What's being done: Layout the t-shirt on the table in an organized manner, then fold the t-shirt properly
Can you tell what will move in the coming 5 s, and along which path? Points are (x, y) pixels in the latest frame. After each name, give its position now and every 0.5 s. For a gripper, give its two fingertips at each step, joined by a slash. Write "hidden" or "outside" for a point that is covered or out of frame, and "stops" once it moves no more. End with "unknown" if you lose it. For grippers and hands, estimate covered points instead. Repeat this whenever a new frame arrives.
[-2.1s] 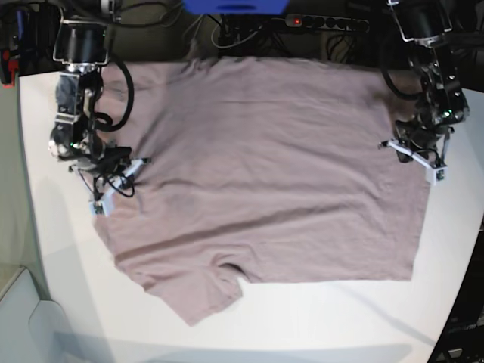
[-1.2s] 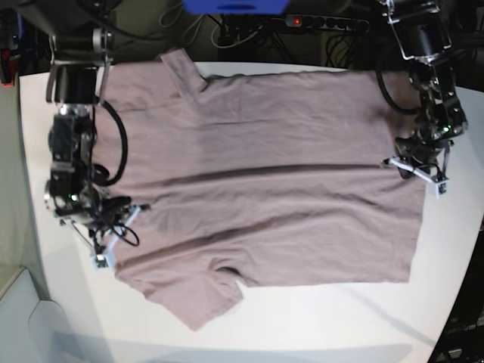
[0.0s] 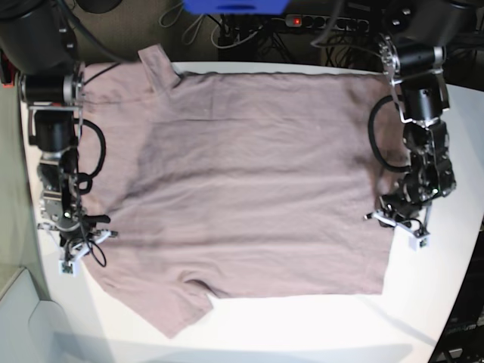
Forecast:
mauve t-shirt: (233, 188) (231, 188) (234, 190) (238, 192) (241, 191) (244, 191) (246, 191) (240, 203) stops
robot's left gripper: (381, 224)/(381, 224) (376, 186)/(376, 186) (394, 199)/(394, 199) (412, 202)/(412, 202) (422, 220)/(421, 220) (443, 193)/(443, 193) (401, 168)/(401, 168) (397, 201)/(397, 201) (407, 216)/(406, 216) (403, 166)/(403, 166) (413, 148)/(413, 148)
robot's right gripper: (88, 254)/(87, 253) (86, 218)/(85, 218) (88, 198)/(87, 198) (97, 174)/(95, 174) (99, 155)/(98, 155) (117, 133)/(103, 134) (128, 142)/(123, 142) (120, 174)/(117, 174) (112, 176)/(108, 176) (122, 230)/(119, 230) (127, 243)/(124, 242)

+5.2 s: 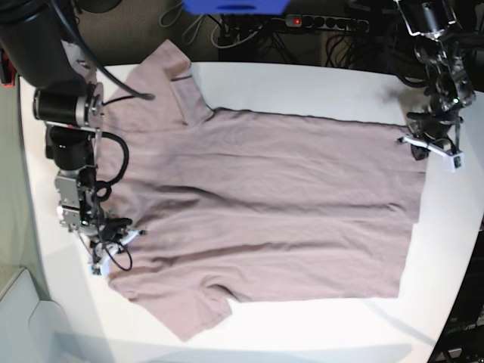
robot's left gripper: (413, 151)/(413, 152) (413, 148)/(413, 148) (411, 148)/(411, 148) (423, 231)/(423, 231) (374, 254)/(374, 254) (383, 262)/(383, 262) (374, 232)/(374, 232) (392, 245)/(391, 245) (420, 248)/(420, 248) (392, 239)/(392, 239) (386, 227)/(385, 227)
robot's right gripper: (122, 247)/(118, 247) (98, 290)/(95, 289) (149, 256)/(145, 256) (169, 164)/(165, 165) (157, 140)/(153, 141) (152, 137)/(148, 138) stops

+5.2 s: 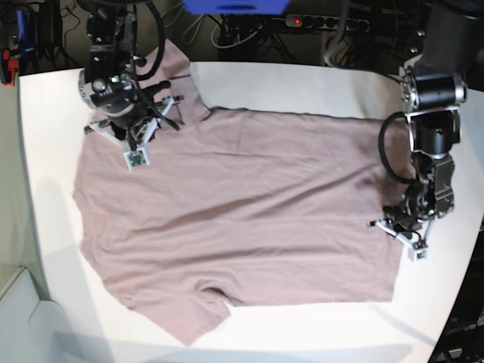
mauve t-shirt: (236, 208) (255, 202) (271, 196) (274, 195) (274, 195) (267, 200) (259, 206) (254, 209) (254, 209) (247, 199) (244, 194)
robot's left gripper: (386, 227)/(386, 227) (415, 226)/(415, 226) (438, 237)/(438, 237) (440, 250)/(440, 250) (440, 155)/(440, 156) (424, 115)/(424, 115) (420, 133)/(420, 133) (411, 138)/(411, 138) (410, 151)/(410, 151) (413, 143)/(412, 143) (410, 128)/(409, 128)
robot's right gripper: (152, 137)/(148, 139) (145, 136)/(141, 137) (144, 129)/(140, 130) (130, 158)/(126, 159) (149, 243)/(145, 244) (172, 251)/(168, 252) (134, 248)/(131, 248) (124, 274)/(120, 274) (140, 167)/(136, 168) (110, 160)/(106, 161) (104, 177)/(100, 178)

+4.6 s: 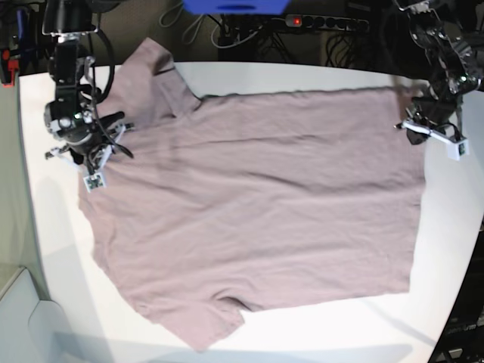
robot's left gripper: (412, 141)/(412, 141) (409, 122)/(406, 123) (425, 98)/(419, 100) (419, 90)/(414, 92) (424, 95)/(417, 96) (439, 94)/(430, 96) (438, 92)/(413, 98) (426, 102)/(399, 105) (419, 91)/(391, 91) (427, 77)/(401, 79) (419, 77)/(404, 78)
robot's right gripper: (103, 160)/(100, 161) (107, 177)/(102, 178) (112, 163)/(108, 164) (121, 155)/(117, 156) (123, 147)/(119, 149) stops

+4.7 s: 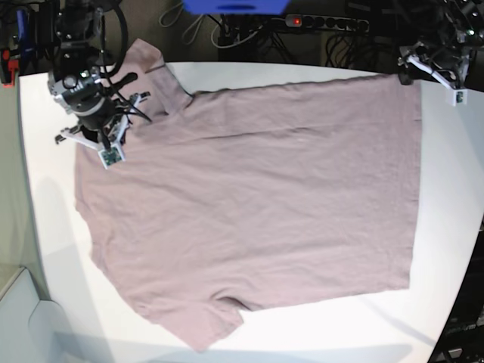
mauve t-shirt: (244, 193) (245, 192) (246, 191) (248, 190) (251, 190) (251, 191) (252, 193) (252, 195) (252, 197) (252, 202) (252, 209)
robot's left gripper: (427, 77)/(401, 79) (413, 76)/(409, 76) (412, 78)/(410, 78) (419, 82)/(417, 82) (419, 83)/(418, 83) (419, 83)/(418, 83) (419, 83)/(418, 83) (430, 129)/(428, 129) (443, 131)/(442, 131) (449, 139)/(447, 140) (438, 143)/(437, 143)
robot's right gripper: (123, 144)/(119, 146) (123, 139)/(119, 141) (124, 129)/(120, 131) (138, 99)/(109, 113) (143, 72)/(115, 86) (148, 74)/(121, 87) (145, 79)/(144, 80) (137, 89)/(135, 90) (137, 93)/(136, 93) (135, 115)/(134, 116) (128, 137)/(127, 138)

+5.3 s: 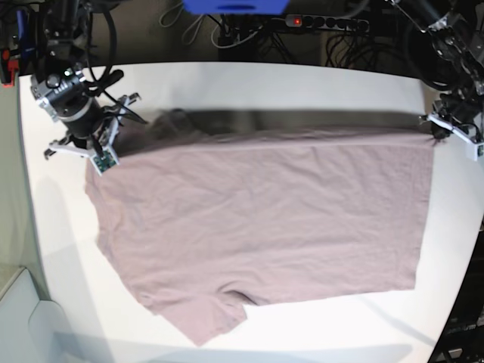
mauve t-shirt: (251, 218) (251, 222) (251, 228) stops
robot's left gripper: (437, 135)/(436, 136) (428, 151)/(427, 151) (446, 172)/(444, 172) (436, 176)/(434, 176) (437, 180)/(436, 180) (439, 186)/(437, 186) (439, 185)/(437, 186) (449, 177)/(430, 177) (446, 170)/(416, 171) (438, 158)/(410, 160) (433, 156)/(416, 158)
robot's right gripper: (114, 156)/(112, 156) (117, 176)/(115, 177) (122, 179)/(121, 180) (133, 180)/(131, 181) (132, 194)/(131, 195) (144, 211)/(142, 212) (143, 202)/(142, 203) (152, 196)/(132, 211) (130, 167)/(104, 184) (130, 159)/(105, 176) (131, 157)/(106, 174)

